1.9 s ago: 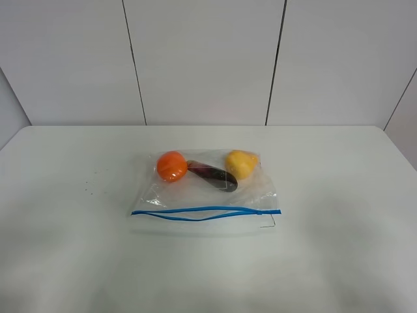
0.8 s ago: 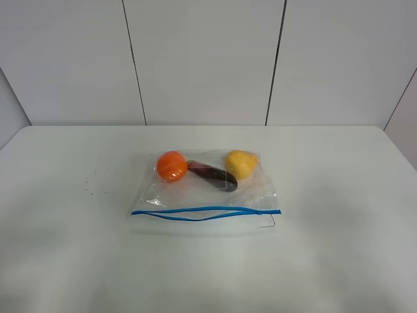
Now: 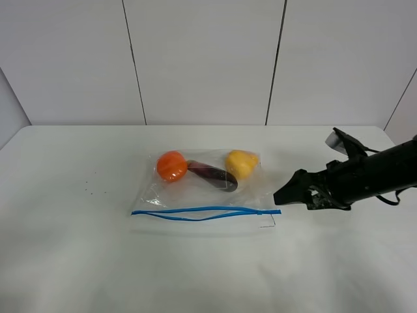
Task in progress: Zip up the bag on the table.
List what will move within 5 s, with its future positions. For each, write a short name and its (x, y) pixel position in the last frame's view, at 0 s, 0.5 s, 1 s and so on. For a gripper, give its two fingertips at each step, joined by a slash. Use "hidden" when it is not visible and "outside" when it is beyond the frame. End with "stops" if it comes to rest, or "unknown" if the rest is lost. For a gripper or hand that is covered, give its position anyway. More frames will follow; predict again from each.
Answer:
clear zip bag with blue zipper: (206, 185) (206, 185) (206, 185) (206, 185) (206, 185) (206, 184) (205, 183) (205, 182) (204, 180) (204, 180) (205, 176)
right gripper: (274, 198)/(276, 202) (268, 183)/(285, 197) (264, 184)/(276, 201) (254, 183)/(264, 202) (252, 182)/(261, 201) (253, 186)/(261, 200) (255, 190)/(260, 199) (255, 191)/(260, 198) (257, 193)/(259, 197) (257, 193)/(259, 196) (258, 186)/(260, 190)

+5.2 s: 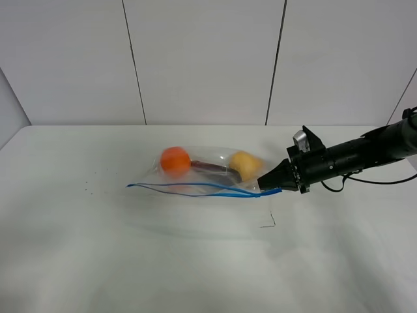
orange: (175, 162) (187, 160) stops
yellow pear: (246, 166) (256, 172) stops
left gripper: outside outside outside outside (71, 103)/(72, 104) (131, 76)/(134, 75) (233, 162)/(237, 162) (259, 157)/(263, 157) (261, 156)/(265, 156) (257, 155)/(260, 155) (253, 152)/(256, 152)
right gripper: (259, 183)/(260, 186) (263, 172)/(264, 175) (263, 172)/(265, 175) (263, 172)/(264, 175) (263, 171)/(264, 175) (263, 171)/(264, 175) (263, 171)/(264, 175) (263, 171)/(264, 175) (260, 173)/(261, 176) stops

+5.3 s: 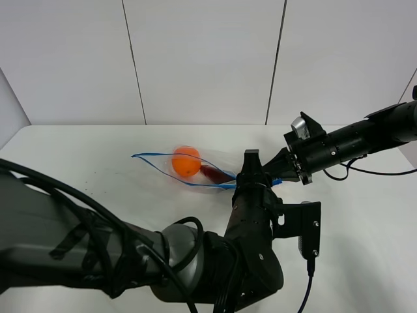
left gripper: (250, 150)/(253, 150) (250, 150)/(253, 150) (251, 150)/(254, 150) (253, 151)/(256, 151) (252, 155)/(255, 155) (245, 148)/(249, 148) (220, 138)/(223, 138) (187, 136)/(190, 136) (164, 133)/(166, 133) (152, 131)/(155, 131) (145, 128)/(148, 128)
right gripper: (258, 174)/(259, 177) (258, 174)/(259, 177) (258, 174)/(259, 177) (257, 173)/(259, 177) (257, 174)/(258, 177) (257, 173)/(258, 177) (261, 173)/(262, 177) (264, 173)/(266, 177) stops

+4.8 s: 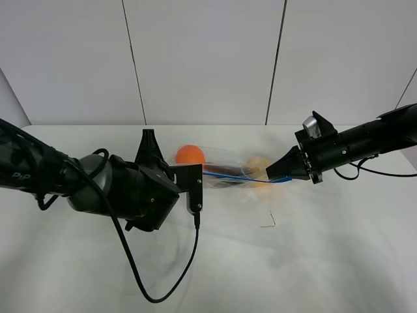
left gripper: (147, 129)/(150, 129) (143, 128)/(145, 128) (138, 126)/(141, 126) (136, 126)/(138, 126) (132, 126)/(134, 126) (123, 124)/(125, 124) (107, 130)/(110, 129) (81, 155)/(83, 155) (55, 180)/(56, 180) (42, 186)/(44, 186) (24, 190)/(26, 190)

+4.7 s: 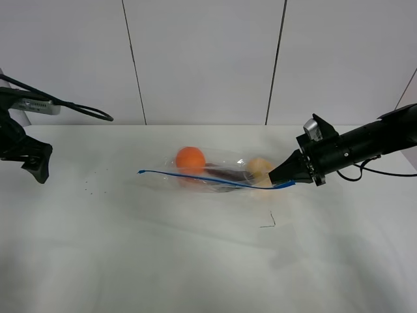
clear zip bag with blue zipper: (216, 172) (216, 172) (216, 172) (216, 172) (216, 172) (216, 172) (217, 173) (218, 177) (219, 188) (220, 191) (220, 192)
left gripper: (42, 183)/(44, 183) (15, 194)/(18, 194) outside outside outside outside outside outside outside outside outside
right gripper: (270, 177)/(271, 181) (270, 177)/(271, 181) (270, 177)/(271, 181) (270, 177)/(271, 181) (270, 177)/(271, 181) (270, 177)/(271, 181) (267, 174)/(272, 184) (265, 172)/(277, 190) (275, 168)/(299, 182) (305, 167)/(323, 177) (337, 167)/(345, 172)

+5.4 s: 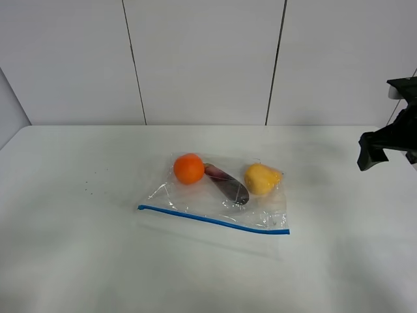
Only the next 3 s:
right gripper: (360, 167)/(362, 170) (384, 145)/(386, 148) outside outside outside outside outside

